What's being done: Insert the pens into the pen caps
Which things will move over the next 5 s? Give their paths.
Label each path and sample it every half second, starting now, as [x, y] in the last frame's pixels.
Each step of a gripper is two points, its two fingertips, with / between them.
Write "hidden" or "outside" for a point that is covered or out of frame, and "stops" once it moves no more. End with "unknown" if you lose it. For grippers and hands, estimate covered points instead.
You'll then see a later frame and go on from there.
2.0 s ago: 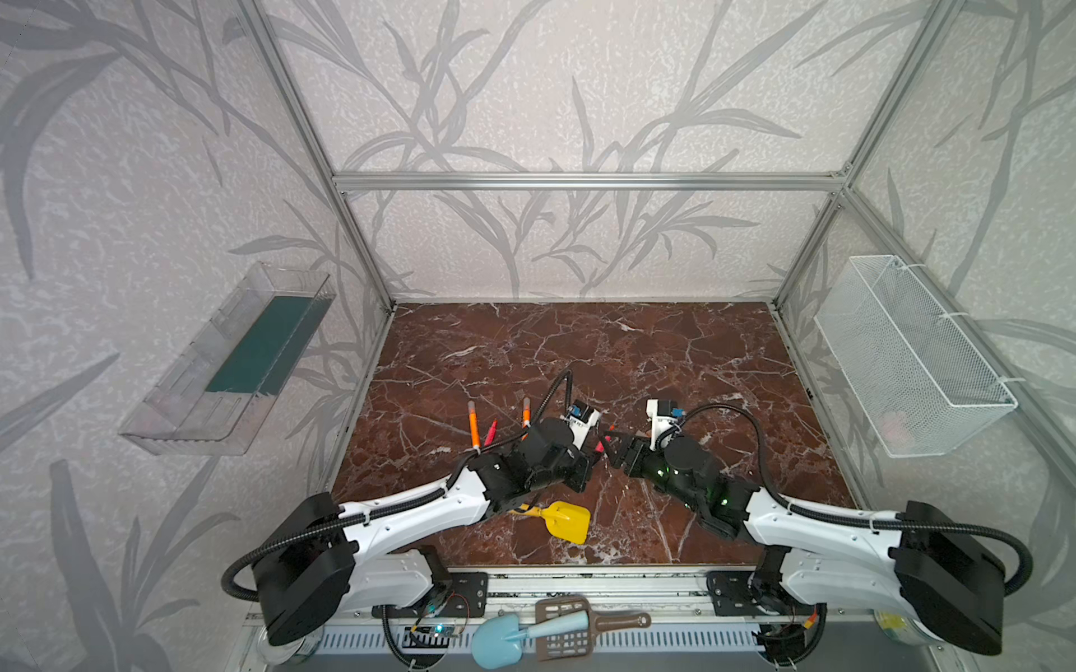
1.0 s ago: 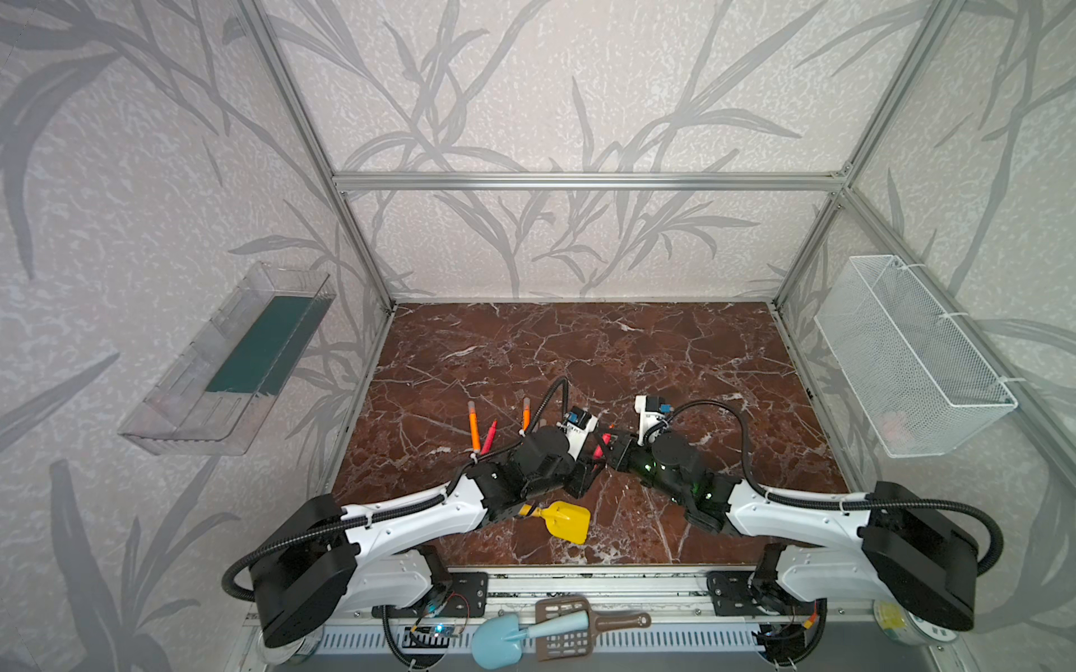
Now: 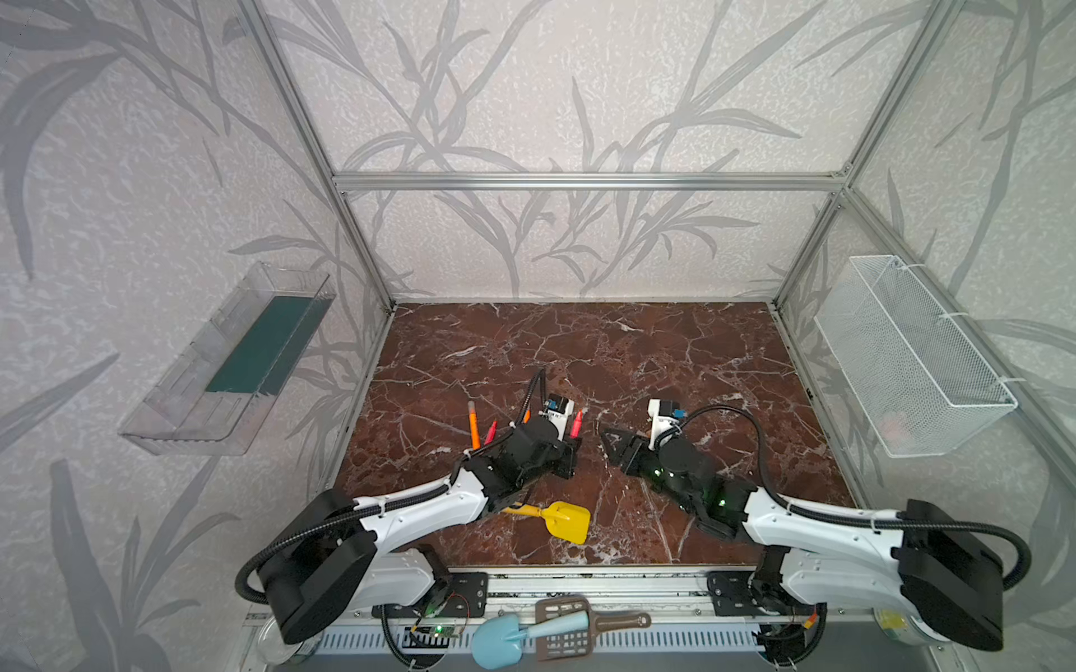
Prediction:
pink pen: [575, 432] [574, 434] [573, 435] [573, 435] [573, 435] [573, 435] [576, 440] [588, 452] [597, 462] stops
left gripper: [567, 442]/[580, 445] [566, 443]/[579, 447] [565, 444]/[578, 449] [565, 444]/[578, 449] [565, 444]/[578, 449] [565, 444]/[578, 449] [570, 448]/[584, 453] [583, 457]/[597, 465] [594, 464]/[607, 474] stops
right gripper: [602, 430]/[605, 454] [623, 428]/[626, 449] [635, 428]/[637, 447] [632, 432]/[635, 450] [629, 434]/[635, 452] [628, 437]/[635, 451] [626, 435]/[631, 444] [622, 418]/[628, 428] [615, 404]/[622, 416] [603, 413]/[609, 423] [601, 419]/[606, 430]

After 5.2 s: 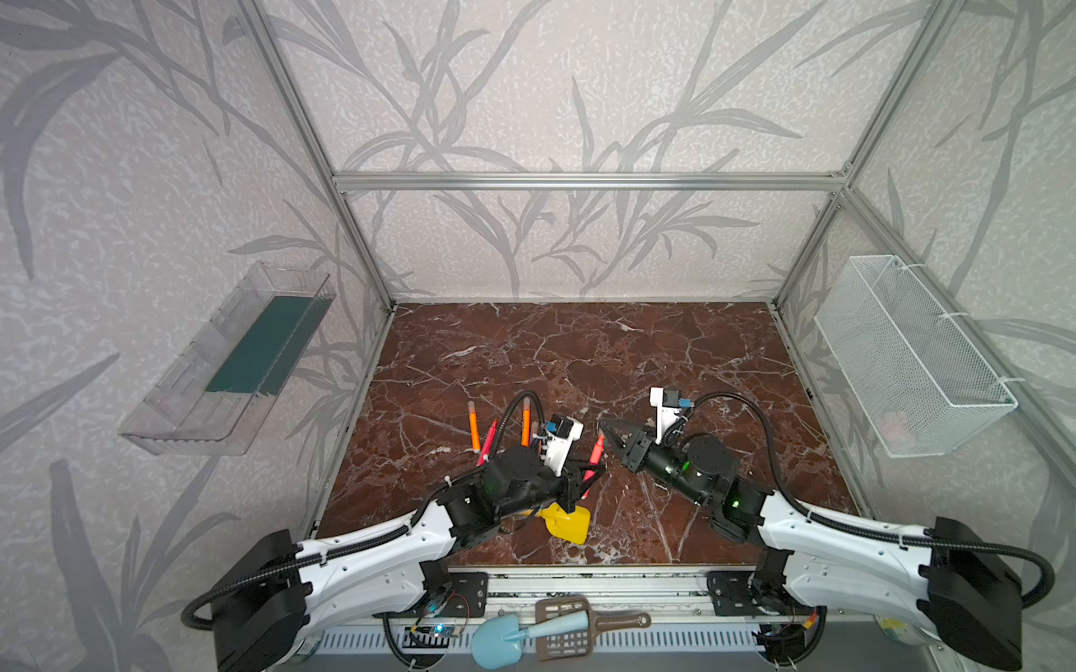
pink pen: [594, 460] [594, 463] [594, 466] [594, 460] [593, 458] [592, 462] [591, 463] [588, 467] [582, 468] [569, 475] [556, 462]
translucent pink pen cap: [604, 428] [601, 428] [601, 428] [602, 424] [602, 426] [602, 432] [600, 433] [596, 439] [592, 442] hidden [564, 430]
left gripper: [592, 462]/[605, 470] [593, 462]/[606, 470] [595, 462]/[607, 470] [595, 457]/[607, 465] [594, 456]/[605, 464] [593, 459]/[603, 467] [590, 460]/[600, 470] [587, 465]/[597, 475] [580, 469]/[589, 479] [569, 473]/[577, 484] [559, 456]/[568, 465]
right gripper: [600, 422]/[605, 432] [599, 424]/[604, 434] [599, 428]/[604, 438] [608, 433]/[613, 448] [605, 429]/[610, 449] [594, 422]/[599, 442] [593, 423]/[598, 441] [588, 428]/[595, 445] [586, 436]/[591, 451] [576, 441]/[579, 458] [574, 446]/[579, 466]

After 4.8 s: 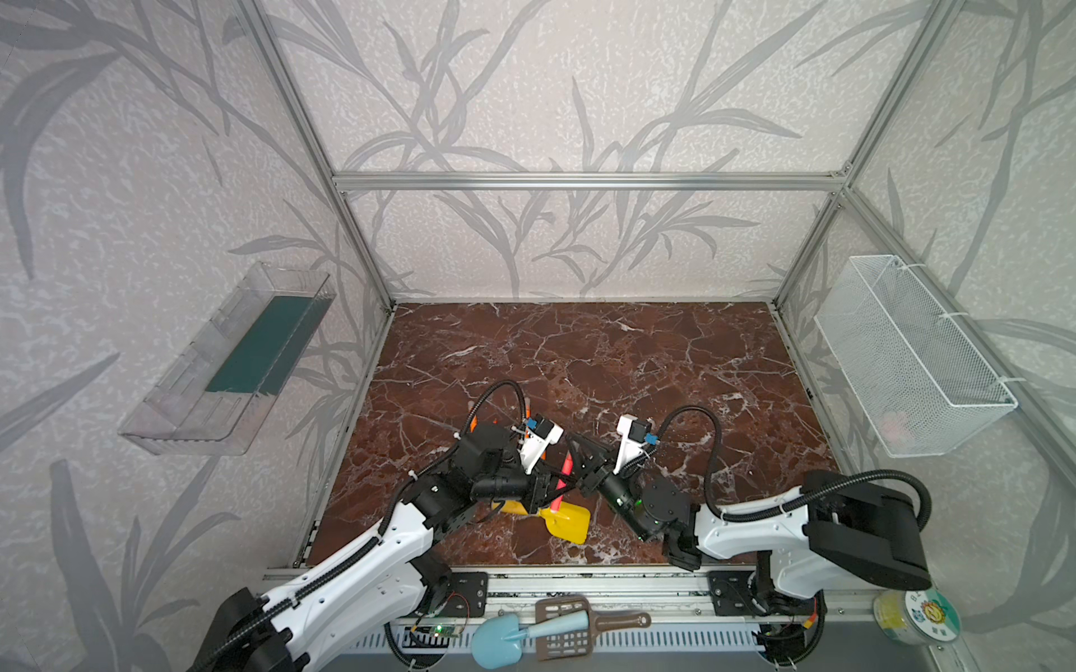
pink pen: [562, 480] [550, 437] [570, 438] hidden [567, 452] stops
translucent pink pen cap: [572, 449] [555, 406] [573, 420] hidden [578, 430] stops
left gripper: [567, 475]/[573, 486] [551, 431]/[561, 438] [563, 446]/[577, 449] [559, 447]/[574, 451] [545, 433]/[560, 435] [503, 434]/[520, 438] [490, 445]/[510, 449] stops
right gripper: [570, 442]/[573, 459] [587, 449]/[593, 472] [686, 406]/[682, 432] [719, 418]/[711, 439] stops

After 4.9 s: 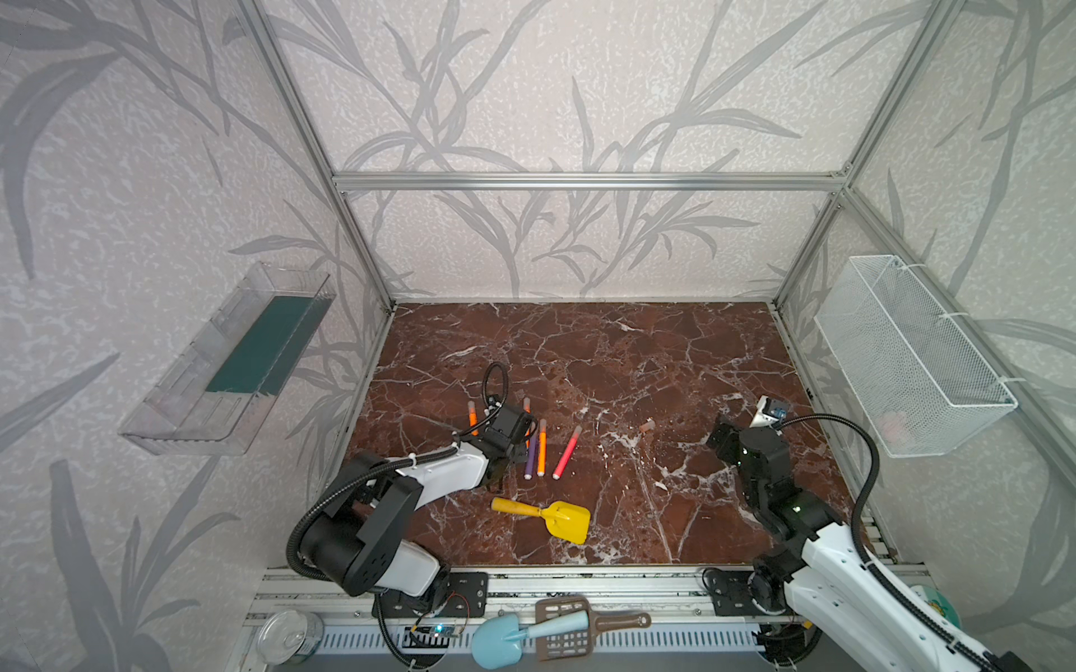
pink pen: hidden [514, 422] [567, 445] [575, 448] [581, 451] [578, 455] [577, 454] [570, 449] [563, 443] stops
left gripper: [494, 445]/[506, 450] [506, 432]/[521, 435] [557, 455]/[568, 460] [564, 457]/[576, 464] [570, 459]/[582, 467] [570, 460]/[583, 468] [569, 458]/[582, 466] [561, 456]/[575, 463] [554, 455]/[568, 459] stops
right gripper: [718, 418]/[708, 440] [691, 422]/[689, 447] [604, 449]/[614, 472] [596, 442]/[602, 462] [590, 437]/[592, 453] [588, 437]/[592, 452] [592, 435]/[595, 451] [609, 427]/[613, 444] [627, 420]/[631, 437] [636, 416]/[642, 433] [639, 420]/[644, 432]

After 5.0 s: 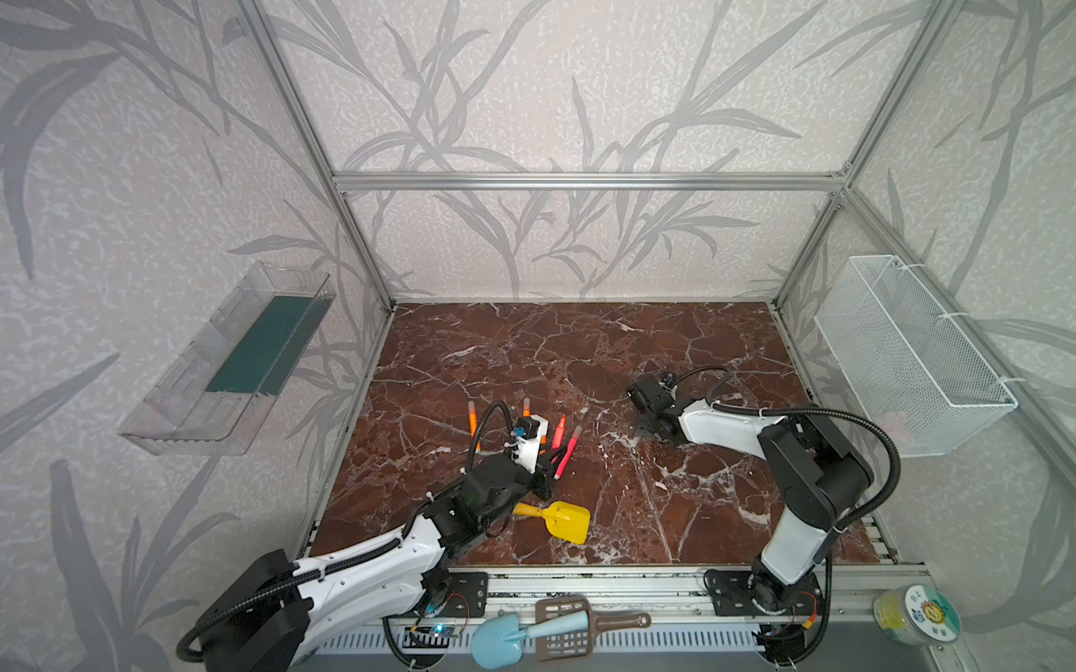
pink pen: [557, 440] [562, 444] [568, 447] [593, 457] [610, 463] [610, 460] [610, 459] [609, 461] stops
translucent pink pen cap: hidden hidden hidden hidden [629, 421] [623, 427] [620, 431] [619, 433] [615, 436] [616, 437] [622, 444]
left gripper: [548, 454]/[562, 457] [553, 455]/[567, 459] [558, 457]/[572, 462] [586, 464]/[600, 470] [603, 468]/[618, 473] stops
right gripper: [639, 420]/[644, 432] [647, 417]/[652, 428] [656, 413]/[661, 425] [641, 407]/[647, 420] [628, 408]/[634, 421] [622, 415]/[628, 428] [618, 420]/[625, 433] [618, 423]/[624, 436] [614, 427]/[620, 439] [621, 434]/[628, 455] [622, 433]/[630, 455]

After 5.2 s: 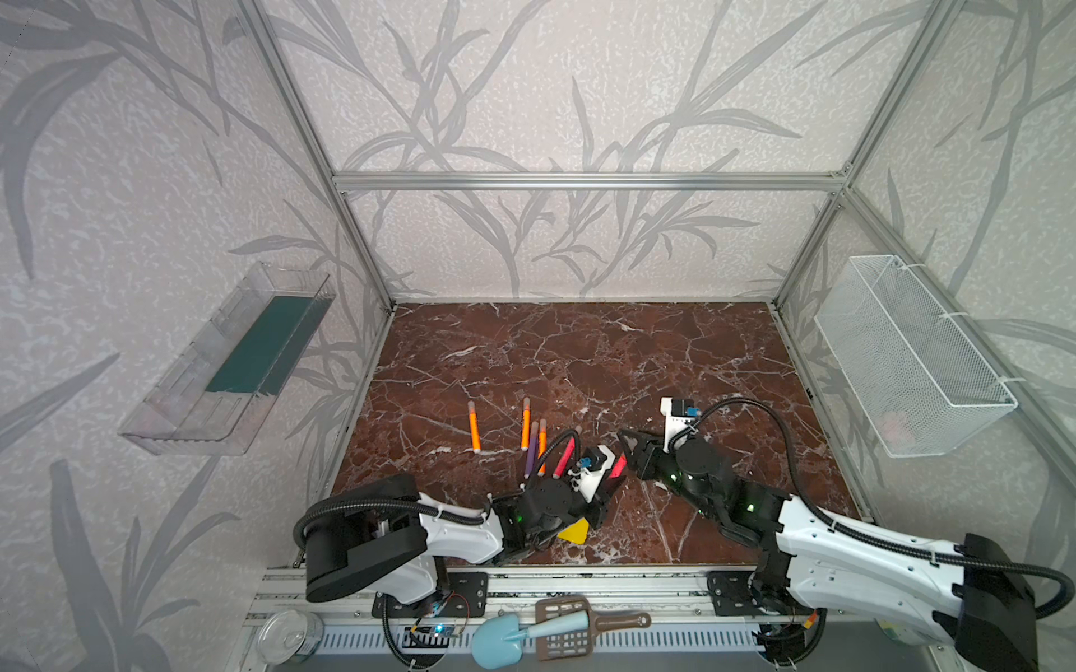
pink pen: [614, 472] [612, 470] [607, 470] [598, 468] [591, 469] [586, 472] [582, 469] [563, 419] [583, 431] hidden [604, 462]
translucent pink pen cap: [625, 449] [624, 447] [617, 449] [611, 445] hidden hidden hidden [565, 386] [588, 413] hidden [617, 440]
left gripper: [607, 475]/[619, 482] [605, 474]/[617, 480] [600, 474]/[612, 480] [590, 472]/[602, 479] [584, 473]/[595, 481] [581, 475]/[591, 483] [576, 474]/[586, 482] [560, 423]/[573, 427] [578, 439]/[591, 444] [595, 453]/[610, 458] [605, 440]/[624, 440]
right gripper: [620, 432]/[630, 454] [617, 428]/[627, 452] [610, 430]/[619, 452] [604, 428]/[611, 449] [599, 430]/[604, 451] [594, 435]/[598, 455] [591, 437]/[592, 457] [602, 450]/[603, 477] [674, 424]/[671, 454] [701, 409]/[701, 435] [694, 410]/[697, 432]

